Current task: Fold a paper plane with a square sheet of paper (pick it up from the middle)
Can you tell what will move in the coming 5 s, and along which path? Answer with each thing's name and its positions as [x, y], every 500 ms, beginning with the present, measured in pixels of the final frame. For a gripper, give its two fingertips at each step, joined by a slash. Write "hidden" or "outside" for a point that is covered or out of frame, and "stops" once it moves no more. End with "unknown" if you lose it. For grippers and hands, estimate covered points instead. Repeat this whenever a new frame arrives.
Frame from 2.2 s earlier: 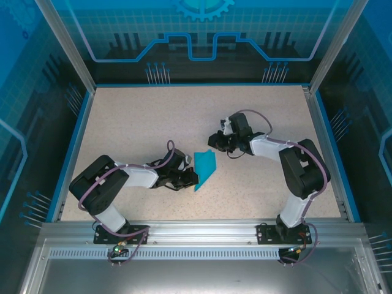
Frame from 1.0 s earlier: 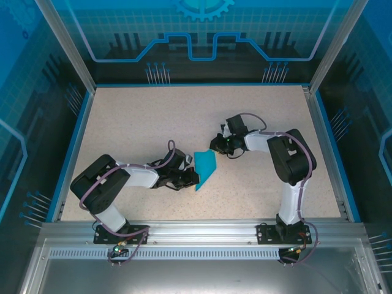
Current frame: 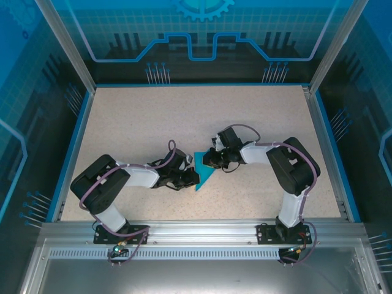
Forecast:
robot's left gripper: [198, 183]/[199, 182] [198, 183]/[199, 183] [198, 183]/[200, 183] [198, 184]/[200, 183] [197, 185]/[200, 184] [197, 185]/[200, 185] [195, 185]/[200, 185] [200, 180]/[204, 177] [200, 184]/[204, 181] [197, 191]/[201, 188] [190, 190]/[194, 188]
robot's right gripper: [203, 163]/[205, 164] [209, 167]/[211, 168] [214, 173]/[216, 174] [210, 173]/[212, 174] [212, 175]/[214, 176] [201, 162]/[202, 162] [201, 166]/[203, 167] stops

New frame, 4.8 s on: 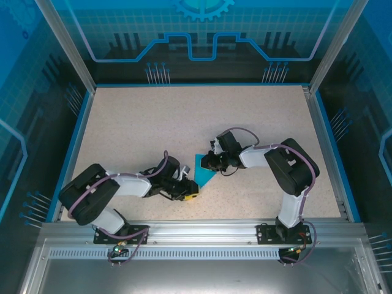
robot's left gripper: [196, 196]/[200, 193] [186, 175]/[190, 172] [199, 176]/[203, 175] [200, 181]/[203, 180] [199, 181]/[202, 180] [199, 181]/[201, 181] [199, 181]/[201, 181] [199, 181]/[201, 181] [199, 181]/[201, 181] [201, 172]/[205, 169] [201, 176]/[203, 175]
robot's right gripper: [201, 166]/[203, 167] [201, 166]/[203, 167] [201, 161]/[203, 162] [202, 166]/[204, 167] [199, 166]/[201, 166] [204, 162]/[206, 163] [209, 153]/[211, 154] [205, 153]/[207, 153] [202, 167]/[203, 167] stops

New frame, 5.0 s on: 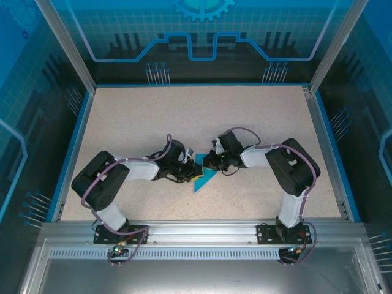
robot's left gripper: [201, 176]/[203, 175] [202, 176]/[202, 176] [203, 180]/[203, 180] [199, 188]/[199, 188] [194, 198]/[195, 197] [189, 173]/[193, 171] [193, 172]/[198, 170] stops
robot's right gripper: [203, 166]/[204, 166] [203, 166]/[204, 166] [203, 166]/[204, 166] [202, 166]/[204, 167] [202, 166]/[203, 167] [207, 159]/[212, 161] [211, 170]/[218, 173] [210, 171]/[217, 175] [210, 170]/[217, 174] [211, 168]/[218, 172] [208, 166]/[214, 170]

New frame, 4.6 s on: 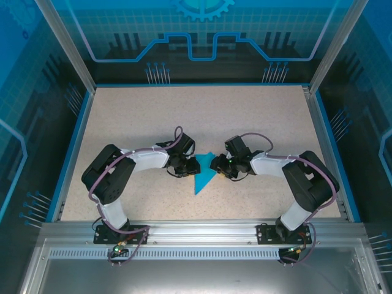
blue folded paper: [204, 170] [204, 169] [204, 169] [207, 167] [214, 161] [217, 162] [213, 171] [205, 172] stops
robot's left gripper: [195, 174]/[198, 173] [195, 174]/[198, 173] [195, 173]/[198, 172] [195, 173]/[198, 172] [189, 167]/[194, 165] [166, 163]/[173, 161] [152, 166]/[159, 162] [155, 170]/[163, 166] [168, 169]/[176, 166] [174, 168]/[182, 165] [176, 169]/[183, 166]
robot's right gripper: [211, 168]/[218, 172] [207, 165]/[214, 169] [205, 165]/[210, 169] [203, 165]/[206, 167] [205, 161]/[206, 161] [224, 151]/[226, 150] [206, 167]/[210, 165] [198, 161]/[213, 159] [204, 160]/[212, 162] [210, 162]/[212, 163] [213, 156]/[220, 160]

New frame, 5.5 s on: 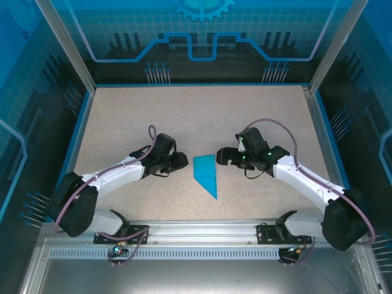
robot's left gripper: [178, 165]/[185, 162] [179, 165]/[186, 162] [181, 168]/[188, 165] [185, 170]/[193, 167] [189, 174]/[197, 171] [191, 175]/[198, 171] [192, 176]/[200, 173] [195, 176]/[202, 172] [199, 173]/[205, 169] [204, 168]/[205, 168] [204, 167]/[204, 166]
robot's right gripper: [219, 158]/[237, 161] [212, 176]/[216, 176] [207, 175]/[210, 175] [212, 180]/[214, 180] [210, 177]/[213, 178] [211, 180]/[214, 181] [213, 180]/[215, 181] [213, 180]/[215, 181] [213, 180]/[215, 181] [214, 178]/[217, 179] [214, 172]/[221, 171]

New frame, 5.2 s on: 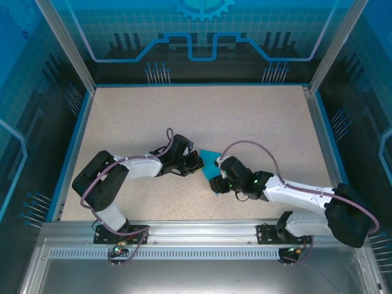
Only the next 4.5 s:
blue folded paper: [212, 168] [211, 168] [210, 169] [209, 170] [209, 169] [205, 169] [202, 170] [202, 170] [201, 168] [198, 165]
robot's left gripper: [204, 166]/[204, 166] [204, 167]/[204, 167] [203, 168]/[203, 168] [201, 168]/[203, 168] [191, 163]/[200, 157] [191, 161]/[198, 157] [196, 164]/[201, 161] [196, 168]/[201, 166] [200, 169]/[205, 167] [199, 167]/[204, 164]
robot's right gripper: [212, 182]/[220, 178] [207, 187]/[213, 181] [209, 184]/[212, 181] [211, 182]/[211, 182] [211, 182]/[211, 182] [209, 179]/[209, 179] [207, 178]/[207, 178] [206, 179]/[206, 179] [205, 177]/[205, 177] [201, 178]/[205, 177]

